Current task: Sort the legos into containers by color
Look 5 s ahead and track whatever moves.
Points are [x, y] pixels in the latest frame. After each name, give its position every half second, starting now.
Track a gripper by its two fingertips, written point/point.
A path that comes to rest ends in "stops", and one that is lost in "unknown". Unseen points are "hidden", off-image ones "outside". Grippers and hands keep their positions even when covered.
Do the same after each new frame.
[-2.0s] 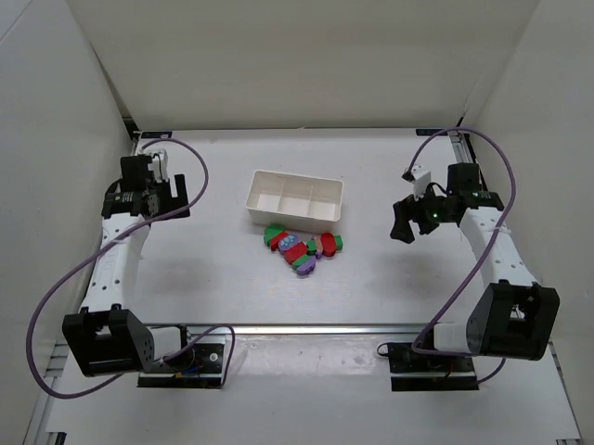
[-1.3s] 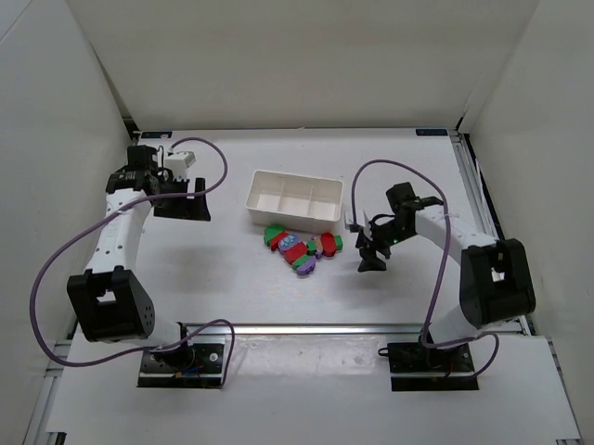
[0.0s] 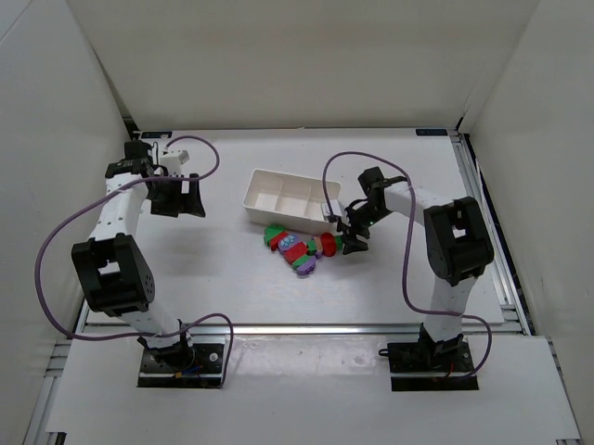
green square brick: [312, 247] [312, 247] [316, 245] [312, 229] [288, 197] [266, 197] [258, 197] [254, 196] [247, 192] [259, 187] [258, 187]
purple brick with orange print: [318, 247] [318, 247] [323, 246] [318, 229] [295, 199] [274, 198] [266, 199] [269, 201] [291, 211] [303, 208] [307, 207]
red oval brick: [328, 245] [328, 245] [333, 245] [329, 230] [307, 202] [286, 200] [278, 201] [282, 203] [303, 214] [315, 212] [319, 211]
small green brick: [338, 242] [338, 242] [343, 242] [350, 242] hidden hidden [289, 202] [289, 200] hidden hidden hidden
robot's left gripper: [179, 215]/[204, 214] [180, 216]/[205, 215] [182, 216]/[206, 215] [203, 218]/[224, 217] [237, 208]/[250, 204] [249, 198]/[259, 193] [258, 195]/[265, 191] [259, 195]/[263, 193] [247, 189]/[250, 186] [256, 183]/[265, 184] [252, 182]/[265, 183]
robot's right gripper: [343, 253]/[337, 233] [339, 256]/[334, 238] [336, 250]/[334, 242] [348, 236]/[348, 225] [313, 210]/[315, 199] [292, 210]/[293, 198] [285, 210]/[286, 199] [286, 209]/[286, 198] [310, 225]/[311, 214] [324, 221]/[326, 210] [329, 220]/[332, 210]

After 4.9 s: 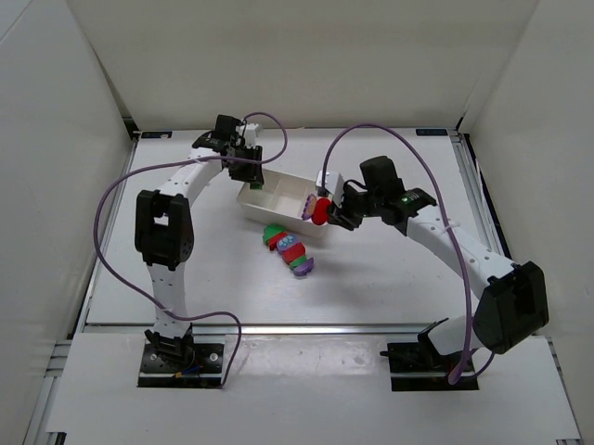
green square brick: [256, 184] [262, 195] stops
purple brick with orange print: [308, 208] [304, 205] [291, 186] [281, 181] [268, 177] [272, 180] [244, 169] [218, 165] [216, 166] [221, 167] [234, 169]
red oval brick: [320, 211] [316, 208] [303, 189] [293, 185] [281, 181] [283, 184] [255, 171] [229, 165] [228, 166] [233, 167] [247, 170]
small green brick: hidden hidden hidden hidden hidden hidden [286, 179] [269, 180] [261, 186] [256, 199] [255, 202]
robot's left gripper: [254, 181]/[263, 182] [264, 171]/[278, 171] [280, 180]/[286, 179] [282, 183]/[287, 182] [276, 181]/[280, 180] [276, 182]/[280, 181] [248, 172]/[253, 170] [218, 164]/[224, 162] [217, 166]/[223, 164] [220, 167]/[225, 165] [238, 168]/[239, 167]
robot's right gripper: [328, 221]/[331, 210] [326, 220]/[328, 210] [308, 197]/[311, 186] [297, 196]/[299, 185] [312, 202]/[314, 192] [335, 206]/[338, 196] [303, 185]/[306, 176] [267, 184]/[271, 178] [256, 190]/[261, 181] [261, 198]/[267, 182] [286, 169]/[285, 162]

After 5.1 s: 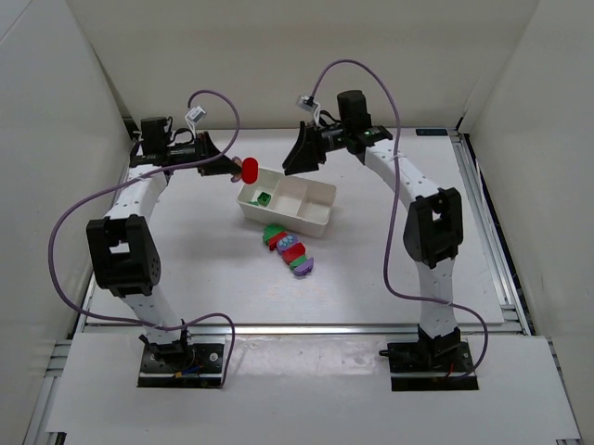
purple brick with orange print: [237, 170] [244, 168] [254, 171] [252, 169] [251, 166] [256, 170] [265, 175] [282, 182] [291, 193] [292, 198] [292, 198]
red oval brick: [250, 171] [257, 169] [266, 174] [275, 183] [316, 195] [321, 202] stops
robot's left gripper: [241, 169]/[241, 168] [249, 165]/[249, 165] [262, 170]/[261, 170] [258, 169]/[258, 169] [256, 164]/[258, 165] [257, 170]/[262, 170] [264, 175]/[269, 176] [283, 181]/[289, 183] [289, 182]/[297, 184] [286, 183]/[297, 186] [256, 136]/[273, 137]
robot's right gripper: [283, 172]/[282, 166] [271, 175]/[269, 175] [262, 172]/[260, 170] [264, 181]/[263, 179] [315, 188]/[318, 184] [314, 195]/[320, 190] [311, 194]/[322, 183] [316, 182]/[329, 170] [336, 159]/[356, 146] [336, 175]/[354, 161] [314, 221]/[330, 204]

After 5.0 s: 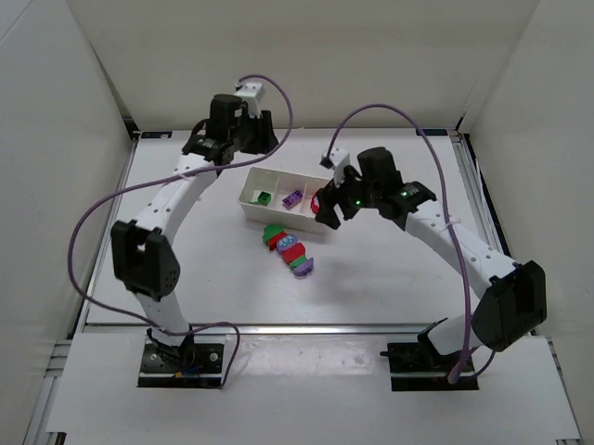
red rectangular brick: [293, 252] [293, 252] [293, 252] [293, 252] [293, 252] [293, 252] [293, 252] hidden hidden hidden [303, 236]
purple curved brick: [303, 267] [303, 267] [303, 267] [303, 267] [303, 267] [303, 267] [304, 265] [320, 263] hidden hidden hidden
robot's left gripper: [261, 140]/[277, 142] [207, 160]/[231, 159] [186, 178]/[210, 174] [179, 182]/[204, 177] [178, 182]/[203, 178] [180, 182]/[205, 178] [180, 184]/[205, 180] [205, 197]/[225, 197] [254, 222]/[259, 217] [264, 225]/[265, 220] [256, 226]/[261, 222]
robot's right gripper: [317, 218]/[333, 200] [304, 265]/[320, 246] [294, 264]/[313, 245] [281, 264]/[301, 248] [280, 258]/[302, 240] [285, 259]/[307, 242] [287, 260]/[302, 248] [300, 266]/[313, 251] [305, 257]/[314, 237] [300, 254]/[308, 233] [298, 249]/[306, 228]

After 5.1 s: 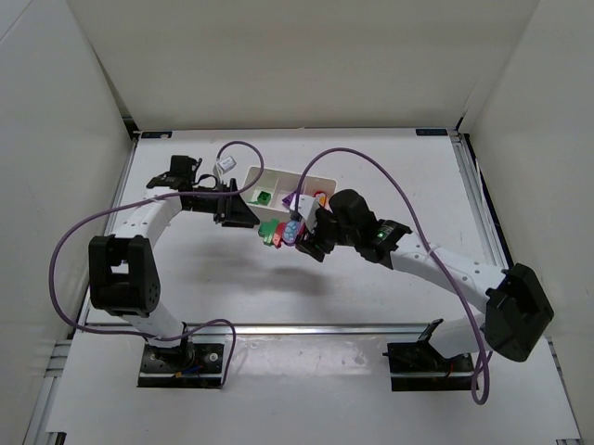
small green square brick: [263, 231] [263, 231] [263, 231] [260, 229] [252, 228] [248, 228] [247, 227] [245, 223] [243, 215] stops
green flat plate brick: [267, 232] [267, 232] [267, 232] [265, 230] [257, 229] [253, 229] [252, 228] [251, 224] [249, 216] stops
long green plate brick: [271, 233] [271, 233] [271, 233] [269, 231] [261, 230] [257, 230] [256, 229] [255, 225] [252, 217] stops
red curved brick: [278, 235] [278, 235] [278, 235] [276, 233] [267, 232] [264, 232] [263, 231] [261, 227] [260, 219] stops
purple oval brick with blue flower: [291, 233] [291, 233] [291, 233] [288, 231] [279, 230] [276, 230] [275, 229] [274, 224] [273, 216] stops
red rectangular brick: [303, 236] [303, 236] [303, 236] [304, 235] [312, 237] [319, 257] [317, 270] [308, 264] stops
purple curved brick: hidden hidden hidden hidden hidden hidden [335, 274] [325, 271] stops
robot's left gripper: [254, 225]/[260, 221] [259, 228]/[263, 223] [263, 230]/[264, 228] [262, 229]/[263, 227] [247, 227]/[248, 225] [247, 227]/[248, 225] [246, 226]/[248, 225] [244, 220]/[245, 218] [243, 214]/[243, 213] stops
robot's right gripper: [299, 248]/[307, 227] [298, 248]/[307, 226] [298, 248]/[307, 226] [299, 247]/[307, 225] [308, 249]/[317, 227] [316, 271]/[322, 250] [321, 280]/[326, 261] [305, 254]/[311, 231] [286, 219]/[288, 209] [276, 210]/[276, 206] [273, 215]/[273, 214]

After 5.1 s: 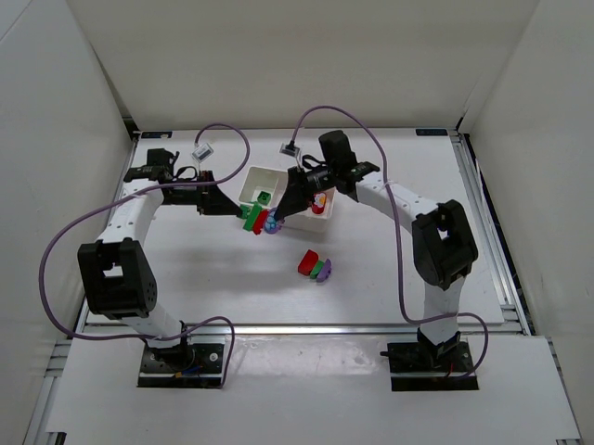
small green square brick: [244, 213] [235, 207] [248, 189] [252, 190] [255, 193] hidden hidden hidden hidden [253, 195] [253, 195]
green flat plate brick: [251, 217] [272, 215] [289, 210] [291, 208] [285, 207] [277, 204] [274, 202] [274, 201] [269, 198] [256, 186] [263, 180]
long green plate brick: [254, 219] [276, 217] [293, 213] [295, 210] [288, 208] [281, 206] [278, 204] [278, 203] [280, 204] [287, 209] [291, 209]
red curved brick: [261, 222] [282, 220] [298, 216] [300, 214] [294, 212] [287, 209] [284, 207] [283, 206] [285, 207] [293, 211] [297, 211]
purple oval brick with blue flower: [273, 221] [295, 220] [311, 217] [312, 214] [306, 212] [299, 210] [296, 208] [295, 207] [297, 208] [305, 212] [308, 211]
robot's left gripper: [242, 210]/[242, 211] [233, 207]/[235, 207] [249, 187]/[254, 187] [249, 185]/[261, 186] [266, 184]/[268, 184] [272, 195]/[272, 195] [273, 196]/[273, 196] [275, 199]/[274, 199] [273, 199]/[273, 199] [254, 185]/[254, 186] [257, 179]/[264, 181]
robot's right gripper: [273, 216]/[273, 215] [295, 216]/[295, 214] [312, 213]/[314, 210] [314, 211]/[317, 208] [307, 208]/[307, 205] [299, 204]/[299, 202] [297, 202]/[297, 200] [296, 201]/[296, 199] [296, 202]/[296, 201] [306, 210]/[306, 208] [313, 208]/[313, 205]

